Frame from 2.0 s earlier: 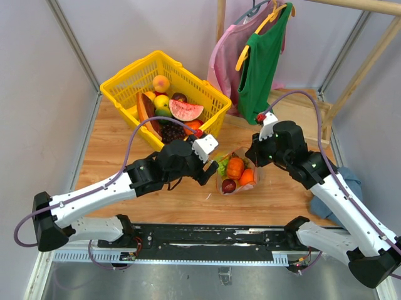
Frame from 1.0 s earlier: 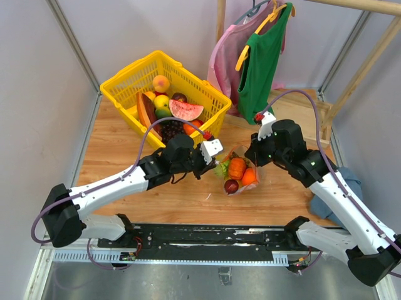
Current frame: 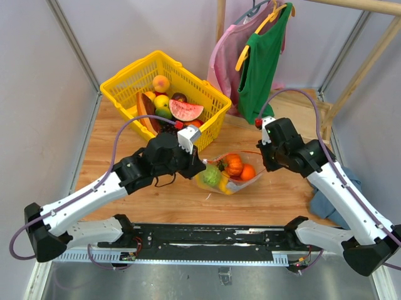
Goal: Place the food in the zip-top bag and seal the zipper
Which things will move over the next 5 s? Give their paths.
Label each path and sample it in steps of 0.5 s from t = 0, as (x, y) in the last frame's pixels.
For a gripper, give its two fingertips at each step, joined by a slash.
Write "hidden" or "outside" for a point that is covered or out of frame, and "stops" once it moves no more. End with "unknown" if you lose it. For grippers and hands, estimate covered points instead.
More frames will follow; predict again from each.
clear zip-top bag: (230, 173) (231, 175) (232, 175) (231, 175) (230, 174) (230, 179) (228, 181) (227, 181) (223, 181) (216, 181) (214, 179)
bumpy green fruit: (211, 176) (214, 180) (216, 183) (217, 183) (215, 184) (211, 182) (209, 183) (209, 185) (206, 184) (200, 182) (199, 180)
small orange pumpkin: (233, 165) (232, 168) (232, 170) (231, 170) (230, 168) (231, 172) (231, 174) (230, 174) (228, 172) (222, 170) (221, 168)
orange fruit: (247, 172) (246, 172) (246, 172) (246, 171) (245, 170) (244, 178) (244, 180) (243, 179) (241, 177) (233, 170) (225, 160)
yellow bell pepper: (226, 184) (229, 187) (231, 189) (232, 189) (230, 188) (224, 190) (222, 192) (222, 193) (220, 192) (216, 189) (217, 186)
yellow bell pepper: (204, 181) (208, 186) (211, 190) (211, 190) (209, 190) (205, 187) (200, 188) (199, 190) (196, 190) stops
robot's left gripper: (205, 166)/(206, 166) (200, 177)/(203, 180) (198, 172)/(208, 181) (204, 171)/(211, 181) (210, 176)/(210, 177) (208, 175)/(209, 175) (210, 172)/(210, 173) (211, 174)/(211, 174) (209, 173)/(209, 174) (202, 168)/(202, 168) (193, 166)/(193, 166)
robot's right gripper: (265, 163)/(265, 163) (260, 159)/(260, 159) (256, 157)/(257, 157) (255, 157)/(255, 157) (257, 156)/(258, 156) (244, 153)/(252, 147) (212, 170)/(214, 158) (203, 170)/(203, 163) (204, 169)/(204, 167) (217, 164)/(217, 163) (223, 161)/(223, 159)

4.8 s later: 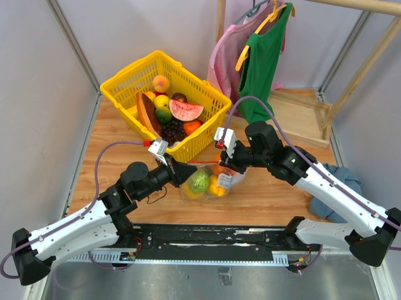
clear zip-top bag: (213, 180) (217, 178) (222, 179) (225, 182) (225, 183) (222, 181) (219, 178) (222, 179) (227, 176) (238, 169) (233, 169)
bumpy green fruit: (198, 181) (202, 179) (206, 177) (208, 178) (207, 181) (205, 182) (203, 181) (205, 185) (215, 185) (230, 179) (225, 178)
small orange pumpkin: (220, 168) (223, 168) (229, 170) (231, 172) (231, 173) (227, 169) (222, 165) (223, 168) (228, 164) (240, 157) hidden
orange fruit: (226, 161) (225, 160) (235, 168) (242, 175) (242, 175) (239, 172) (235, 167) (236, 170) (239, 162) (251, 152) (234, 156)
yellow bell pepper: (216, 187) (220, 186) (220, 188) (220, 191) (221, 193) (222, 192) (221, 188) (221, 191) (232, 185) (248, 177) (242, 171)
yellow bell pepper: (193, 190) (198, 189) (202, 187) (203, 187) (203, 191) (202, 192) (201, 192) (200, 191) (210, 195) (226, 191) (232, 191)
robot's left gripper: (195, 166)/(196, 166) (191, 167)/(191, 167) (188, 158)/(200, 165) (208, 155)/(218, 173) (218, 171)/(219, 173) (215, 169)/(215, 169) (209, 166)/(209, 167) (211, 173)/(211, 173) (225, 175)/(226, 175) (239, 158)/(240, 159) (221, 157)/(224, 157)
robot's right gripper: (221, 162)/(222, 161) (227, 159)/(227, 158) (228, 165)/(228, 163) (228, 168)/(228, 166) (227, 169)/(228, 168) (233, 164)/(233, 163) (247, 157)/(247, 156) (271, 146)/(272, 146) (267, 145)/(272, 142) (268, 145)/(286, 139) (266, 145)/(289, 139)

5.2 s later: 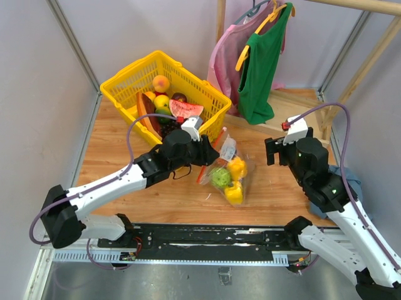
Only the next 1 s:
clear zip-top bag: (227, 171) (216, 175) (216, 175)
bumpy green fruit: (221, 178) (203, 185) (203, 185)
yellow bell pepper: (237, 168) (216, 172) (216, 172)
yellow bell pepper: (234, 193) (224, 195) (224, 195)
robot's left gripper: (210, 152)/(219, 154) (174, 134)/(195, 138) (128, 145)/(153, 143)
robot's right gripper: (268, 145)/(293, 139) (279, 147)/(307, 143) (295, 149)/(324, 151)

